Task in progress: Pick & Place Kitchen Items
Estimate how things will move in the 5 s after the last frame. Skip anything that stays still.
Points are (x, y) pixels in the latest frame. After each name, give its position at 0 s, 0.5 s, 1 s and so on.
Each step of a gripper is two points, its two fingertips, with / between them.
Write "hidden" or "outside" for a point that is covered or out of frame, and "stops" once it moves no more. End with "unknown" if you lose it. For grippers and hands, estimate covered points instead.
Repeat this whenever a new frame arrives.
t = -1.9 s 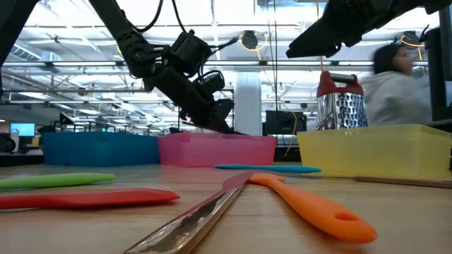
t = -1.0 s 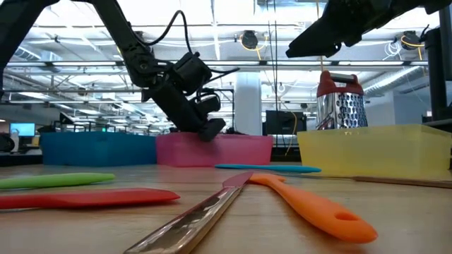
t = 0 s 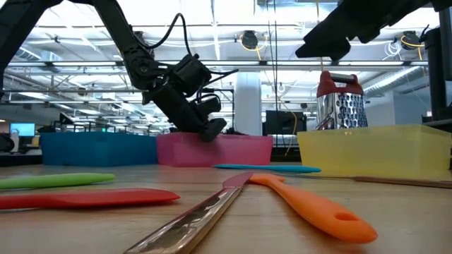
wooden-handled knife: (376, 181) (376, 181) (376, 181) (376, 181) (376, 181) (376, 181) (376, 181) (375, 181) (375, 181) (366, 182) (361, 182)
robot's left gripper: (220, 155)/(223, 156) (230, 116)/(234, 115) (232, 63)/(234, 61) (226, 69)/(229, 68) (225, 71)/(228, 69) (225, 71)/(228, 69) (225, 71)/(228, 69) (224, 73)/(227, 71) (222, 76)/(225, 75) (220, 81)/(223, 80) (219, 82)/(222, 81)
robot's right gripper: (303, 41)/(296, 55) (320, 64)/(311, 79) (331, 133)/(325, 142) (350, 144)/(345, 153) (378, 107)/(369, 122) (435, 132)/(429, 143) (412, 145)/(408, 150) (420, 180)/(415, 181) (390, 196)/(389, 192) (379, 229)/(381, 219) (380, 227)/(380, 225)

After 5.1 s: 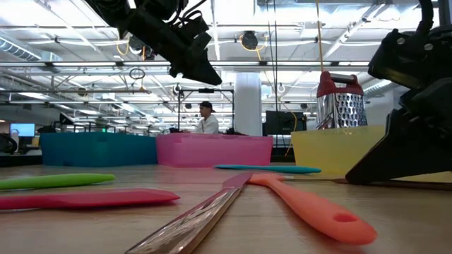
wooden-handled knife: (361, 182) (363, 181) (345, 148) (327, 116) (303, 109) (277, 108) (253, 109) (242, 116) (230, 123) hidden hidden
robot's left gripper: (219, 82)/(222, 81) (222, 79)/(225, 78) (223, 77)/(226, 76) (224, 76)/(226, 75) (223, 66)/(225, 64) (203, 41)/(205, 39) (185, 17)/(186, 15) (176, 9)/(178, 7) (174, 14)/(175, 12) (172, 20)/(173, 18) (172, 20)/(173, 18)
robot's right gripper: (377, 224)/(378, 221) (361, 196)/(361, 195) (340, 153)/(341, 152) (318, 114)/(319, 114) (283, 113)/(284, 112) (252, 106)/(253, 106) (247, 105)/(248, 104) (234, 89)/(235, 89) (225, 119)/(225, 119) (230, 143)/(230, 142) (232, 146)/(233, 146)

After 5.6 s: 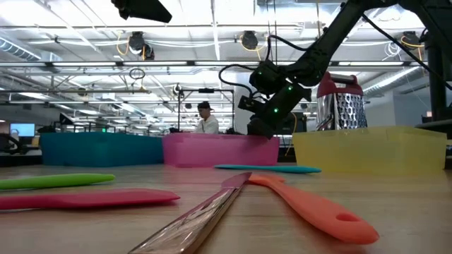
robot's left gripper: (172, 20)/(173, 18) (172, 20)/(173, 18) (172, 20)/(173, 18) (171, 22)/(172, 19) (159, 40)/(161, 37) (144, 55)/(146, 52) (113, 87)/(116, 84) (63, 95)/(69, 90) outside outside outside
robot's right gripper: (238, 152)/(239, 151) (235, 150)/(237, 148) (231, 135)/(234, 134) (227, 118)/(229, 117) (221, 115)/(223, 115) (216, 112)/(218, 112) (208, 101)/(210, 102) stops

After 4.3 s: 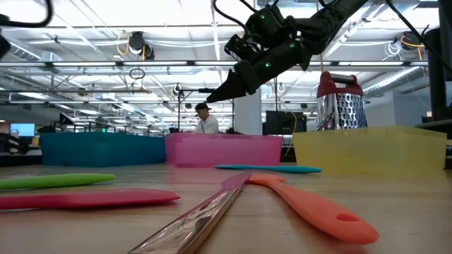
robot's left gripper: outside outside outside outside outside outside outside outside outside (4, 148)/outside outside

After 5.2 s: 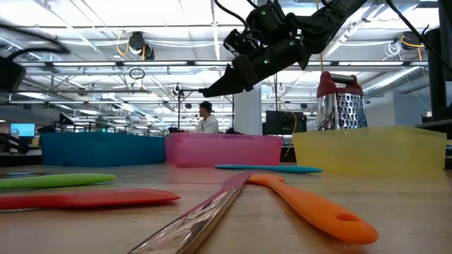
metal table knife: (18, 175) (22, 174) (41, 173) (68, 172) (75, 172) (76, 173) (74, 174) (76, 173) (87, 172) stops
robot's left gripper: outside outside outside (87, 169)/(87, 169) (104, 150)/(103, 151) (88, 147)/(82, 148) (71, 171)/(60, 172) (69, 174)/(60, 173) (82, 180)/(80, 180) (93, 191)/(91, 194) (81, 196)/(80, 198)

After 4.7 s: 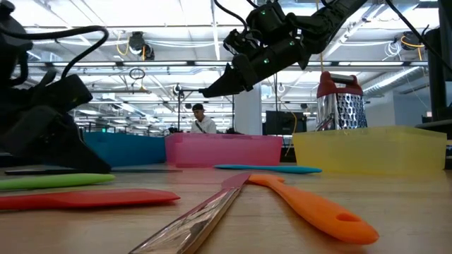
metal table knife: (93, 171) (88, 171) (88, 171) (104, 162) (137, 140) (172, 116) (194, 104) (200, 109) (207, 109) (215, 119) hidden
robot's left gripper: (86, 193)/(84, 196) (82, 196)/(81, 197) (95, 181)/(95, 181) (120, 161)/(120, 161) (156, 138)/(156, 138) (199, 101)/(200, 100) (209, 99)/(211, 99) (206, 109)/(207, 109) (210, 112)/(212, 112) (227, 124)/(228, 124) (219, 151)/(220, 151)
robot's right gripper: (203, 93)/(205, 94) (203, 93)/(205, 94) (202, 91)/(204, 92) (210, 86)/(211, 88) (255, 86)/(251, 89) (275, 72)/(270, 76) (288, 82)/(282, 86) (288, 84)/(283, 88) (284, 76)/(279, 80) (282, 71)/(277, 76) (282, 71)/(277, 76)

